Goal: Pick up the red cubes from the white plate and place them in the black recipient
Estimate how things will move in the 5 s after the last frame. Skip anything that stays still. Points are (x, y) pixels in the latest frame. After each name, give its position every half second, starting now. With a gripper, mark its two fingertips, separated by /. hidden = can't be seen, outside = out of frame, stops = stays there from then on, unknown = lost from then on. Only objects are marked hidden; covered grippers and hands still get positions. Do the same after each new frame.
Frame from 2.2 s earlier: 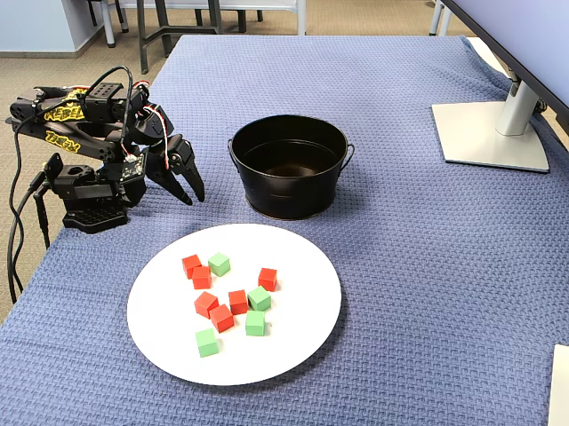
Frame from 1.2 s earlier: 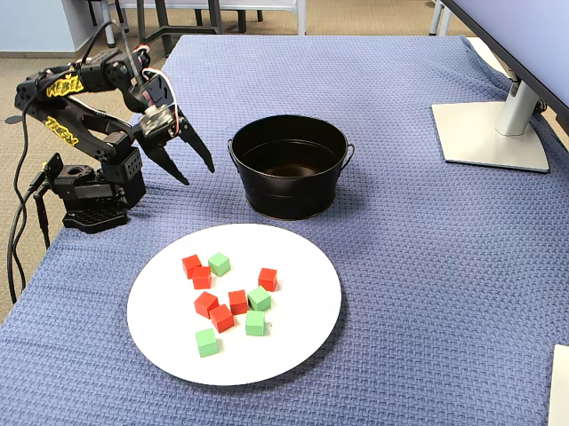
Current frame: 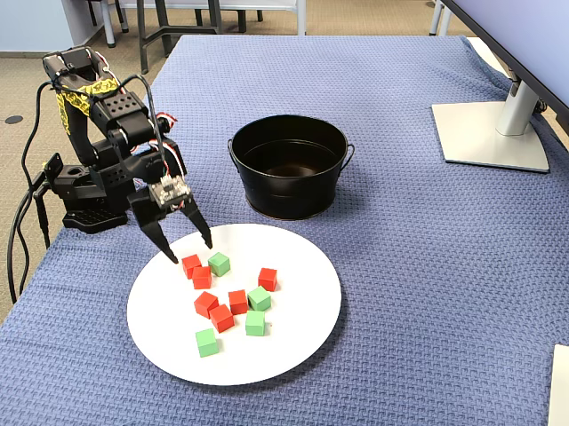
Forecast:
red cube: (191, 266) (189, 267) (187, 268) (183, 266) (213, 195) (260, 145) (280, 152) (284, 165) stops
gripper: (181, 266)/(199, 258) (179, 276)/(196, 268) (176, 277)/(192, 270) (179, 279)/(182, 278) (199, 205)/(203, 203) (263, 127)/(265, 125) (256, 143)/(282, 126) (192, 252)/(224, 241) (171, 306)/(201, 293) (182, 310)/(211, 297) (188, 303)/(213, 291)

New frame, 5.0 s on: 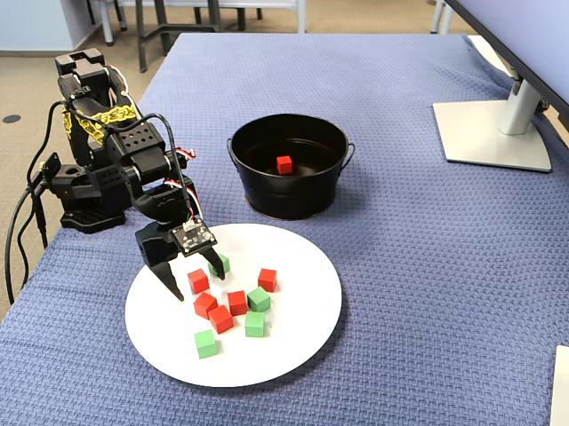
red cube: (199, 280) (196, 282) (193, 283) (209, 253) (262, 165) (281, 175) (283, 174) stops
red cube: (206, 304) (206, 304) (206, 304) (206, 304) (206, 304) (206, 304) (206, 304) (206, 304) (208, 298) (210, 286) (213, 275)
gripper: (188, 303)/(213, 291) (187, 299)/(210, 287) (185, 296)/(192, 293) (204, 267)/(207, 266) (262, 153)/(265, 152) (269, 140)/(291, 122) (228, 240)/(254, 224) (205, 287)/(227, 273) (192, 318)/(213, 304) (193, 328)/(206, 319) (202, 308)/(205, 306)

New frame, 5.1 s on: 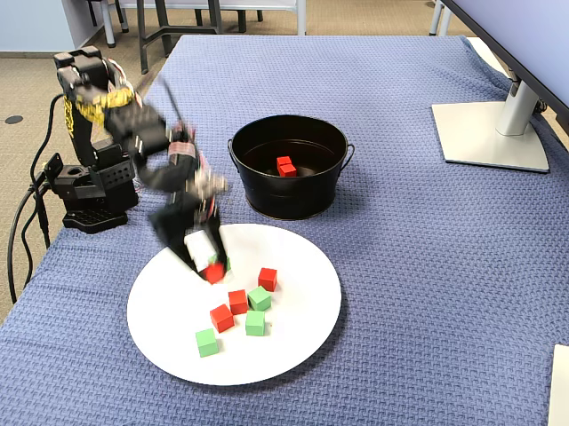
red cube: (287, 172) (287, 172) (304, 166) stops
red cube: (213, 272) (261, 133) (270, 178) hidden hidden hidden hidden hidden hidden hidden hidden
gripper: (210, 283)/(213, 281) (261, 141)/(263, 138) (270, 134)/(292, 111) (252, 215)/(272, 204) (257, 265)/(274, 252) (274, 285)/(289, 272) (285, 296)/(297, 284) (278, 300)/(290, 288) (276, 291)/(287, 279) (274, 283)/(285, 271) (273, 284)/(284, 271)

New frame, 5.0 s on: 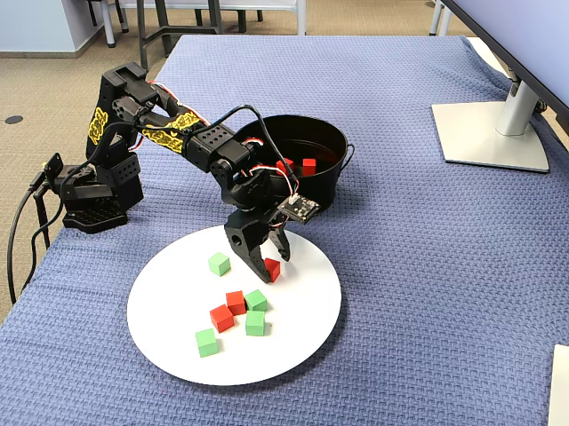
red cube: (270, 270) (270, 270) (272, 270) (286, 199) (294, 174) (294, 171) (288, 172) stops
gripper: (273, 284)/(284, 271) (271, 281)/(281, 270) (272, 280)/(274, 278) (284, 206)/(287, 204) (295, 139)/(297, 137) (287, 144)/(312, 124) (251, 239)/(278, 225) (200, 273)/(213, 273) (212, 292)/(228, 292) (220, 282)/(237, 276) (224, 285)/(241, 279)

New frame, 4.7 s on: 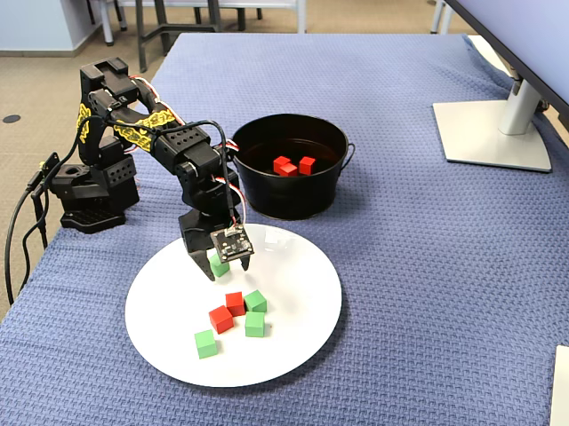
red cube: (288, 172) (288, 172) (288, 172) (288, 172) (288, 172) (288, 172) (288, 172) (292, 171) (299, 171) stops
red cube: (236, 303) (236, 303) (236, 303) (236, 303) (235, 303) (226, 287) (252, 218) (286, 163) (270, 179) hidden hidden
gripper: (218, 283)/(235, 277) (225, 292)/(242, 286) (224, 300)/(242, 293) (225, 308)/(242, 301) (223, 312)/(235, 308) (222, 306)/(225, 305) (238, 221)/(241, 220) (291, 133)/(293, 131) (275, 169)/(300, 154) (194, 289)/(219, 287) (190, 319)/(217, 306)

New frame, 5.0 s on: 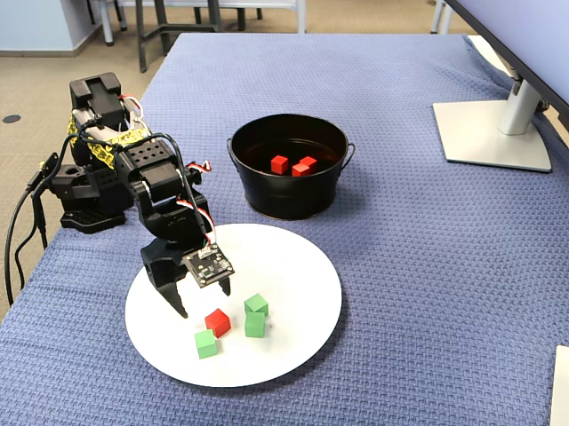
red cube: (218, 322) (218, 322) (217, 328) (214, 337) (213, 337) (211, 337) (206, 336) (207, 335) (208, 331) (210, 312) (227, 243)
green cube: (206, 343) (206, 343) (207, 347) (209, 354) stops
gripper: (190, 319)/(217, 306) (188, 332)/(214, 318) (194, 343)/(217, 330) (195, 345)/(203, 340) (199, 351)/(219, 341) (201, 354)/(218, 346) (200, 353)/(208, 350) (198, 353)/(217, 344) (199, 348)/(213, 342) (203, 344)/(206, 342) (220, 254)/(224, 253)

